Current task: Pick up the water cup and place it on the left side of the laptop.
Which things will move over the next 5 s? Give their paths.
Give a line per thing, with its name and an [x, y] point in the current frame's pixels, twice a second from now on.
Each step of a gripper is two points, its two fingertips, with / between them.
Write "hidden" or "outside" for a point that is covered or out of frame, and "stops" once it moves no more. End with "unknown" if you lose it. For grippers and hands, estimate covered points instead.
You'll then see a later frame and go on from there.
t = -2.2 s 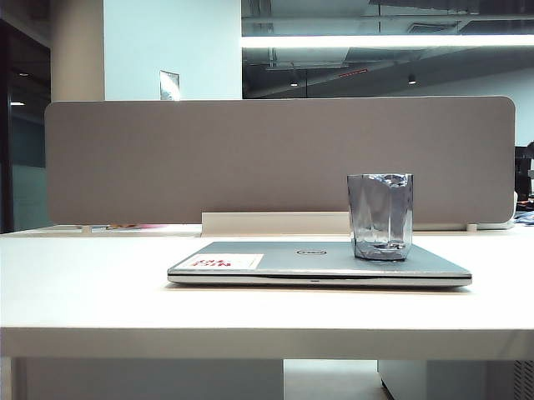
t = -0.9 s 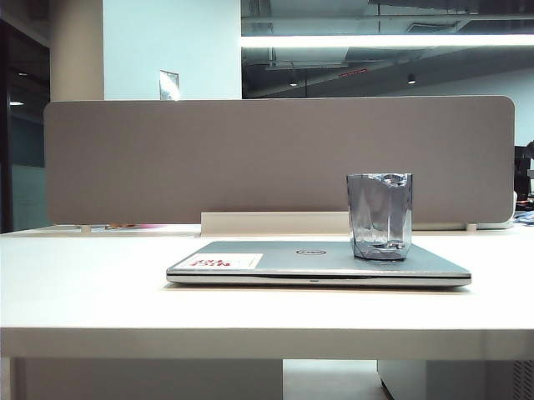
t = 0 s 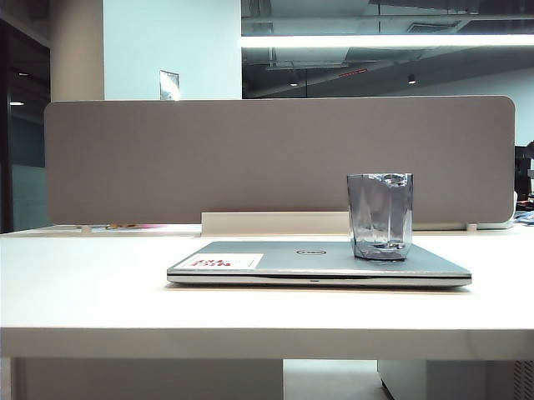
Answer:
robot's left gripper: outside [136, 45]/[138, 43] [236, 109]/[238, 107] [323, 152]/[326, 151] [371, 196]/[409, 191] [369, 214]/[409, 209] [368, 221]/[408, 214] [371, 224]/[411, 216] [388, 209]/[427, 202] [377, 214]/[405, 210] [345, 225]/[371, 224]

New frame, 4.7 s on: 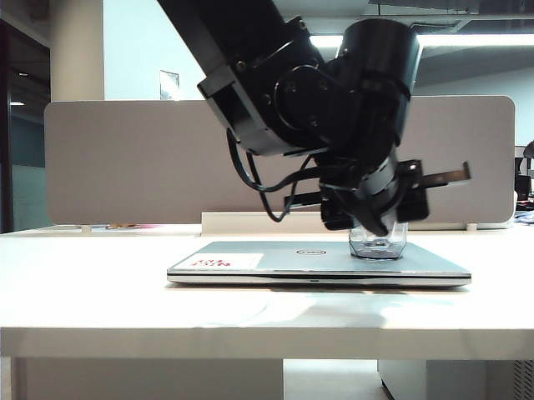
clear glass mug: [377, 216] [366, 215] [357, 215] [350, 215] [339, 208] [317, 188] [296, 169] [241, 173] [179, 184] [159, 204] [155, 219]
robot's left gripper: [366, 216]/[393, 212] [337, 225]/[362, 225] [306, 217]/[329, 216] [290, 220]/[312, 219] [295, 219]/[308, 220] [301, 200]/[305, 200] [281, 187]/[285, 187] [190, 153]/[193, 153] [150, 191]/[153, 191] [129, 207]/[133, 207] [125, 227]/[128, 226]

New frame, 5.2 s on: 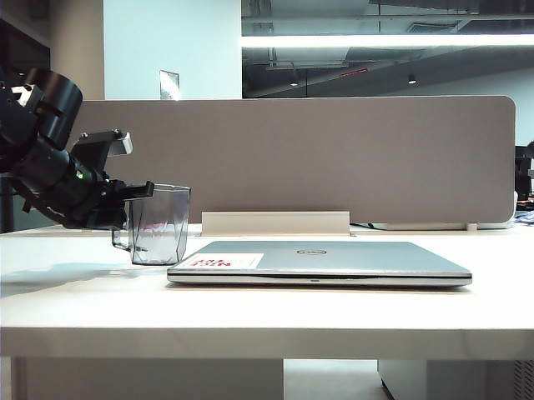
robot's left gripper: [125, 227]/[128, 227] [124, 235]/[127, 235] [122, 241]/[127, 241] [120, 236]/[133, 235] [109, 231]/[122, 230] [94, 193]/[107, 192] [49, 131]/[63, 128] outside outside outside outside

